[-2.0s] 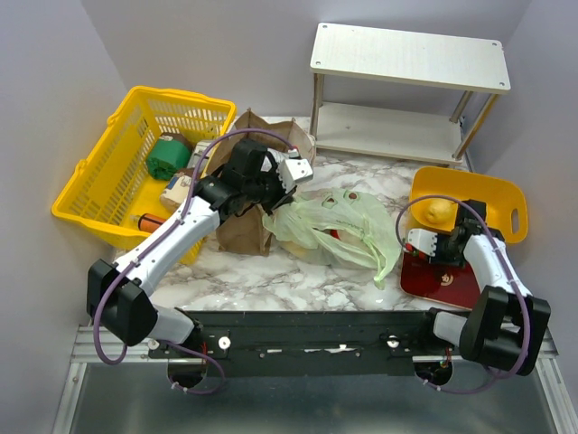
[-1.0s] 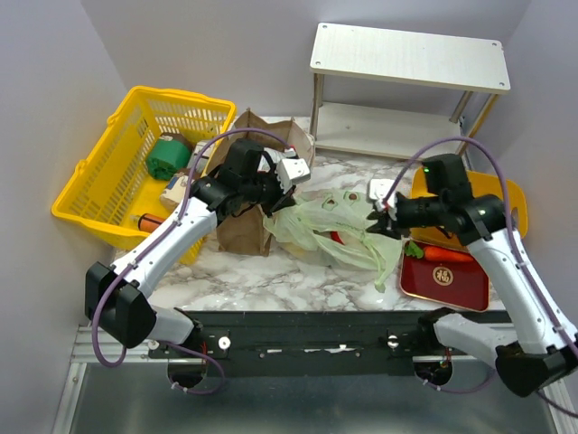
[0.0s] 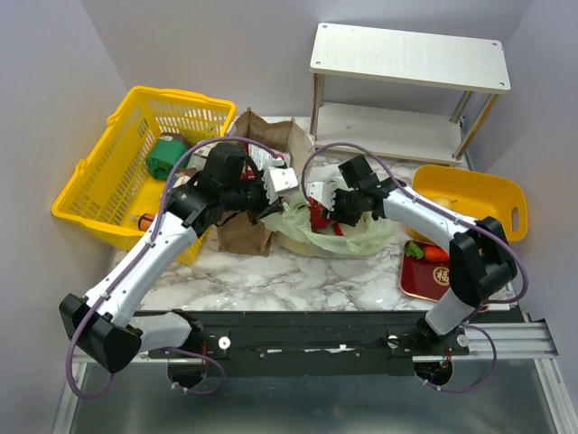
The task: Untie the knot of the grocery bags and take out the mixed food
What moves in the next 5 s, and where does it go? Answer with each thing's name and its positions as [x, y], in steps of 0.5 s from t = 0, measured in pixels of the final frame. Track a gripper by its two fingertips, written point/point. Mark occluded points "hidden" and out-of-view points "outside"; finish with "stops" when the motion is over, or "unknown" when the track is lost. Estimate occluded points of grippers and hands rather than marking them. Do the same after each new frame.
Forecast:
light green plastic bag: [332, 222] [332, 222] [338, 224] [340, 238] [340, 242] [340, 242] [340, 241] [340, 243] [340, 243] [340, 246] [340, 241]
red dragon fruit: [321, 217] [323, 218] [325, 222] [329, 244] [331, 195] [394, 129] [466, 170] [467, 200] [465, 205] [471, 209] [471, 209]
yellow lemon: [293, 241] [291, 239] [294, 241] [296, 244] [301, 254] stops
red chili pepper: [338, 228] [337, 226] [341, 231] hidden [354, 253] stops
robot's left gripper: [284, 208]/[284, 208] [292, 206]/[292, 206] [296, 205]/[296, 205] [298, 196]/[298, 196] [297, 199]/[297, 199] [297, 201]/[297, 201] [295, 201]/[295, 201] [293, 209]/[293, 209] [293, 210]/[293, 210] [294, 211]/[294, 211] [298, 199]/[298, 199]
robot's right gripper: [337, 222]/[339, 210] [345, 225]/[344, 210] [347, 216]/[347, 216] [361, 260]/[361, 260] [343, 224]/[343, 224] [393, 164]/[393, 164] [474, 198]/[474, 198] [490, 220]/[490, 220] [486, 223]/[488, 221] [472, 203]/[501, 190] [409, 225]/[429, 206]

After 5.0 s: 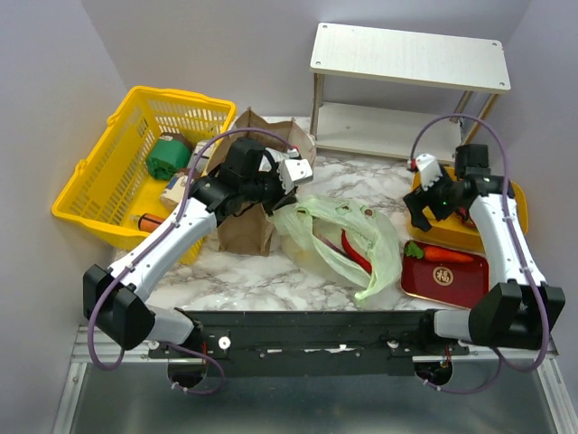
light green plastic bag: [340, 241] [337, 237] [338, 248] [340, 249] [349, 232] [348, 217] [343, 208] [352, 212] stops
yellow lemon: [301, 254] [305, 249] [303, 253] [303, 252] [321, 239] [326, 223] [318, 223] hidden hidden hidden hidden
purple eggplant: [336, 250] hidden [335, 250] [337, 250] [335, 245] [354, 234] [353, 227] stops
red chili pepper: [354, 253] [349, 245] [353, 253] [351, 249] [347, 236] [347, 218] [357, 220] [351, 217] [356, 221] stops
robot's left gripper: [297, 201]/[297, 201] [300, 177]/[304, 188] [333, 183]/[334, 216] [332, 216]/[331, 220] [360, 177]/[360, 177] [335, 178]/[336, 179] [312, 148]/[329, 169] [323, 202]/[327, 224] [324, 210]/[323, 232] [313, 207]/[315, 221] [309, 206]/[309, 206]
robot's right gripper: [412, 223]/[433, 203] [382, 185]/[397, 161] [389, 205]/[407, 178] [378, 224]/[391, 194] [386, 245]/[396, 209] [372, 237]/[378, 207] [359, 234]/[362, 219] [349, 242]/[351, 230] [339, 228]/[344, 217] [339, 218]/[343, 210] [333, 224]/[336, 216]

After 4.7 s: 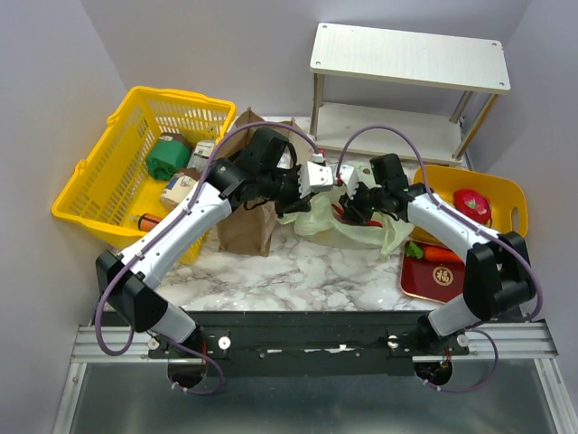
light green plastic bag: [351, 208] [347, 220] [344, 226] [340, 225] [336, 224] [334, 220] [330, 219] [329, 221] [336, 226] [344, 234] [345, 237]
yellow lemon: hidden hidden hidden hidden hidden [307, 213] [304, 217] [304, 219] [320, 229] [336, 240] [340, 242]
purple eggplant: [350, 219] [348, 230] [346, 236] [338, 232] [328, 228] [321, 224] [316, 222] [315, 219] [328, 233] [343, 245] [347, 248]
red chili pepper: [356, 219] [359, 229] [359, 234] [352, 230] [343, 224] [337, 219] [330, 218] [326, 216] [340, 230] [357, 241] [360, 244]
robot's left gripper: [311, 210]/[311, 210] [305, 208]/[305, 208] [303, 209]/[303, 209] [297, 210]/[297, 210] [298, 211]/[298, 211] [299, 210]/[299, 210] [299, 211]/[299, 211] [298, 211]/[298, 211] [298, 214]/[298, 214] [304, 222]/[304, 222] [312, 227]/[312, 227]
robot's right gripper: [342, 217]/[345, 210] [320, 243]/[321, 235] [320, 243]/[326, 215] [310, 233]/[315, 206] [308, 236]/[310, 212] [300, 231]/[303, 207] [287, 235]/[294, 216] [277, 222]/[288, 208] [299, 236]/[305, 221] [313, 251]/[318, 233] [324, 254]/[329, 236]

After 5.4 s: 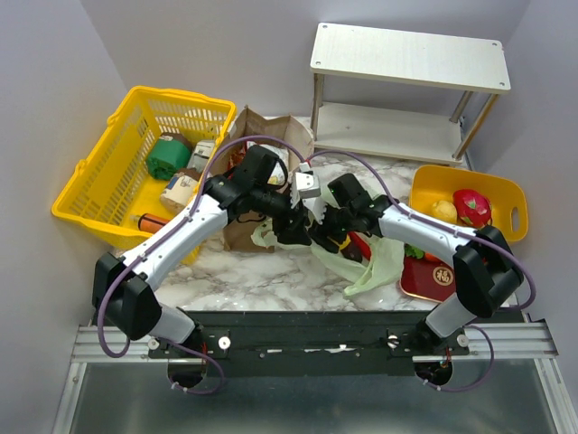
light green plastic bag: [345, 239] [346, 239] [346, 237] [347, 228] [343, 230] [342, 235] [336, 237] [329, 234] [334, 230] stops
yellow lemon: [341, 241] [343, 241] [342, 241] [342, 233] [343, 233] [346, 236] [349, 241] [346, 237] [385, 186] [418, 168] [432, 185]
robot's left gripper: [308, 221]/[311, 240] [309, 216]/[314, 237] [306, 225]/[306, 246] [296, 213]/[300, 233] [285, 195]/[294, 217] [297, 212]/[297, 212] [261, 209]/[261, 209] [273, 221]/[273, 221] [284, 205]/[284, 205] stops
robot's right gripper: [320, 248]/[325, 229] [323, 245]/[329, 227] [316, 248]/[320, 228] [312, 234]/[319, 218] [321, 244]/[326, 226] [322, 244]/[326, 226] [334, 259]/[338, 241] [330, 247]/[332, 227] [351, 197]/[358, 178] [420, 164]/[438, 163] [418, 179]/[441, 183]

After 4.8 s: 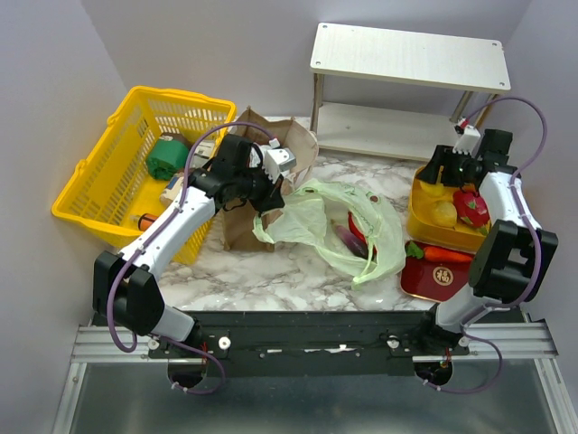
light green plastic bag: [338, 228] [339, 228] [339, 229] [339, 227] [340, 224] [335, 220] [333, 229] [335, 238] [336, 243] [338, 249] [340, 252]
yellow lemon: [432, 185] hidden hidden hidden [423, 203] hidden [422, 211] stops
purple eggplant: [351, 241] [351, 241] [352, 241] [352, 240] [349, 234] [353, 231] [362, 207] [383, 185] hidden hidden hidden
red chili pepper: [359, 234] [360, 235] [360, 236] hidden hidden [346, 225] [351, 231] [353, 243] stops
pale yellow pear: [443, 214] hidden hidden [448, 226] hidden hidden [448, 226] stops
robot's left gripper: [285, 204]/[285, 204] [285, 205]/[285, 205] [289, 204]/[289, 204] [289, 204]/[289, 204] [288, 205]/[288, 205] [288, 205]/[288, 205] [288, 203]/[288, 203] [285, 212]/[285, 212] [281, 221]/[283, 225] [286, 241]/[287, 250] [289, 234]/[290, 244]
robot's right gripper: [418, 176]/[435, 178] [410, 170]/[433, 168] [341, 230]/[345, 213] [346, 239]/[350, 227] [345, 241]/[348, 230] [346, 233]/[348, 225] [352, 221]/[355, 212] [367, 169]/[373, 159] [420, 240]/[425, 232] [428, 271]/[429, 262] [432, 279]/[433, 271]

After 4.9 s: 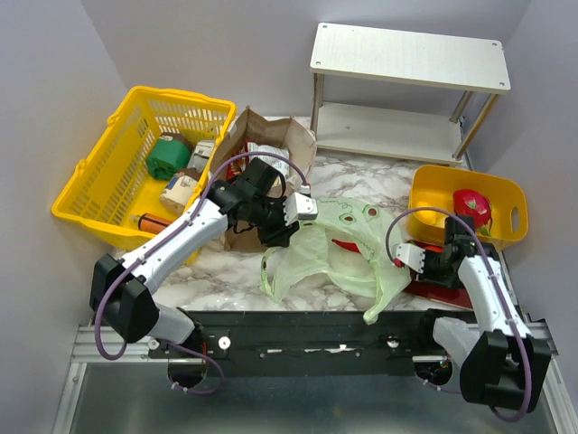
light green plastic bag: [340, 252] [340, 251] [341, 249] [342, 248] [340, 242] [338, 237] [335, 233] [331, 229] [328, 226] [330, 231] [335, 237]
yellow lemon: [424, 212] hidden hidden hidden hidden [424, 201] stops
red chili pepper: [352, 247] [352, 245] [352, 244] [352, 243] [352, 237] [352, 231] hidden hidden hidden hidden [356, 235]
robot's left gripper: [288, 236]/[289, 246] [289, 234]/[291, 244] [290, 234]/[292, 245] [298, 236]/[299, 236] [297, 234]/[297, 234] [301, 232]/[301, 232] [299, 238]/[299, 238] [291, 226]/[291, 226] [284, 227]/[284, 227] [279, 239]/[279, 239] [290, 241]/[290, 242]
robot's right gripper: [432, 281]/[433, 272] [433, 265]/[435, 257] [429, 234]/[447, 205] [362, 243]/[362, 223] [352, 257]/[352, 253] [352, 247]/[351, 240] [346, 243]/[344, 233] [344, 232]/[340, 217] [341, 222]/[340, 220] [358, 234]/[358, 234] [362, 259]/[361, 250]

